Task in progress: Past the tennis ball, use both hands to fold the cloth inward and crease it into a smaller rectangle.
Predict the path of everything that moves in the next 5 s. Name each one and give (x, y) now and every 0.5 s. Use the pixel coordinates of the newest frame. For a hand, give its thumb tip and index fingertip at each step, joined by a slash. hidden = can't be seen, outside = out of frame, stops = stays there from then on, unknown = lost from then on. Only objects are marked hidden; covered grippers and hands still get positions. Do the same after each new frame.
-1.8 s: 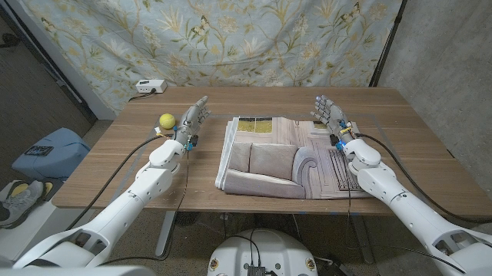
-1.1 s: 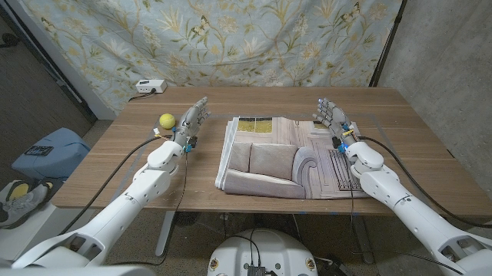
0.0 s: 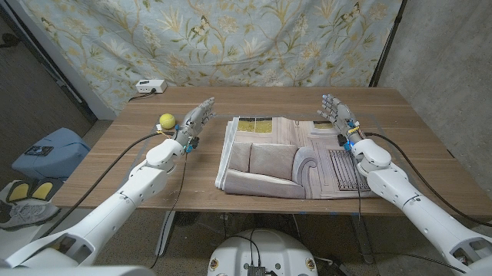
left robot hand: (214, 115)/(213, 98) (216, 118)/(217, 101) (217, 119)/(221, 104) (222, 119)/(227, 106) (227, 122)/(232, 111) (233, 126)/(237, 116) (238, 130)/(241, 122) (238, 136)/(241, 126) (236, 141)/(240, 131) (235, 147)/(239, 135) (236, 152)/(241, 140)
right robot hand: (317, 111)/(324, 96) (317, 110)/(323, 94) (315, 110)/(321, 94) (317, 108)/(322, 92) (319, 106)/(324, 90) (321, 105)/(327, 89) (323, 104)/(329, 88) (326, 104)/(331, 88) (328, 105)/(333, 88) (331, 105)/(335, 89) (333, 108)/(336, 91)

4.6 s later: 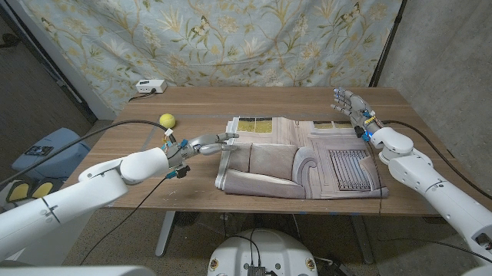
left robot hand: (235, 147)/(239, 136) (236, 153)/(241, 141) (236, 159)/(244, 146) (238, 164)/(246, 151) (241, 167)/(247, 153) (240, 169)/(246, 158) (240, 171)/(247, 163) (241, 171)/(247, 165) stops
right robot hand: (331, 106)/(335, 90) (333, 108)/(336, 92) (335, 110)/(337, 94) (337, 112)/(339, 96) (339, 116)/(339, 100) (343, 116)/(341, 100) (346, 117)/(343, 101) (348, 118)/(343, 104) (351, 119)/(343, 105) (352, 119)/(345, 108) (352, 119)/(345, 112)

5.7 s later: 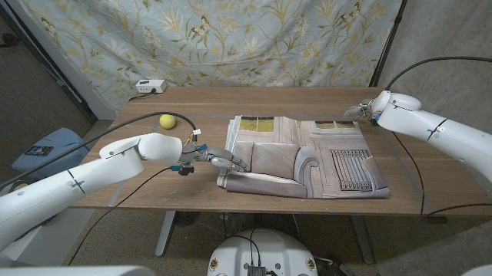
right robot hand: (351, 119)/(344, 115) (352, 120)/(343, 118) (352, 121)/(343, 121) (353, 122)/(344, 125) (353, 123)/(344, 126) (352, 123)/(343, 125) (349, 123)/(342, 125) (347, 123)/(341, 124) (344, 121)/(339, 123) (341, 119)/(337, 119) (336, 117)/(333, 117)

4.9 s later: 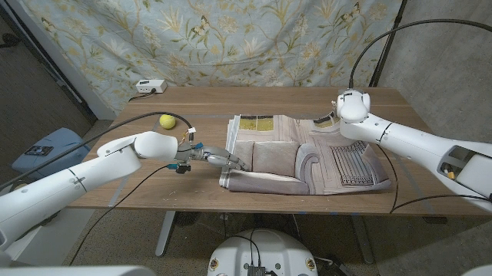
folded sofa-print cloth: (301, 156) (301, 154) (301, 153) (301, 152) (300, 151) (298, 149) (297, 147) (295, 145) (292, 142) (290, 140) (288, 139)
right robot hand: (337, 117)/(334, 117) (332, 115)/(328, 115) (327, 114)/(323, 114) (322, 113)/(318, 113) (318, 111)/(314, 111) (314, 109)/(310, 109) (309, 106)/(305, 106) (302, 101)/(298, 101) (295, 96)/(291, 96) (290, 92)/(286, 92) (287, 89)/(283, 89)

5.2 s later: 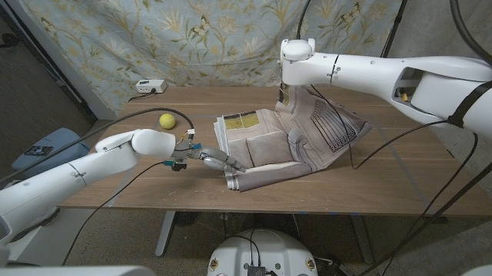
folded sofa-print cloth: (288, 139) (285, 136) (283, 135) (280, 135) (276, 135) (272, 136) (267, 138) (264, 140) (258, 140) (254, 140) (252, 140)
right robot hand: (286, 88)/(282, 88) (281, 83)/(278, 83) (277, 82)/(273, 82) (271, 85)/(266, 86) (264, 88)/(259, 89) (258, 90)/(253, 92) (251, 93)/(246, 94) (246, 96)/(241, 97) (238, 97)/(233, 97) (230, 97)/(226, 96) (225, 97)/(221, 95)

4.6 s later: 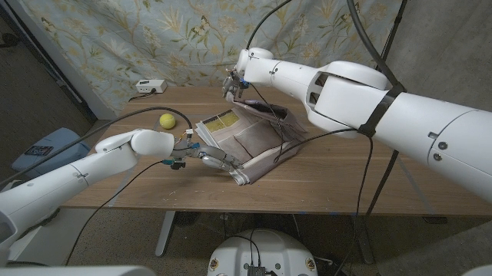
left robot hand: (234, 171)/(243, 167) (234, 171)/(243, 167) (234, 171)/(243, 167) (234, 171)/(243, 167) (235, 163)/(244, 161) (240, 154)/(249, 153) (241, 149)/(251, 147) (240, 146)/(249, 145) (236, 148)/(245, 146) (235, 138)/(244, 136) (242, 131)/(250, 127)
right robot hand: (229, 97)/(224, 96) (224, 97)/(220, 94) (221, 96)/(214, 91) (218, 96)/(212, 91) (221, 94)/(214, 90) (226, 92)/(221, 87) (231, 90)/(226, 85) (234, 87)/(229, 81) (235, 83)/(231, 77) stops

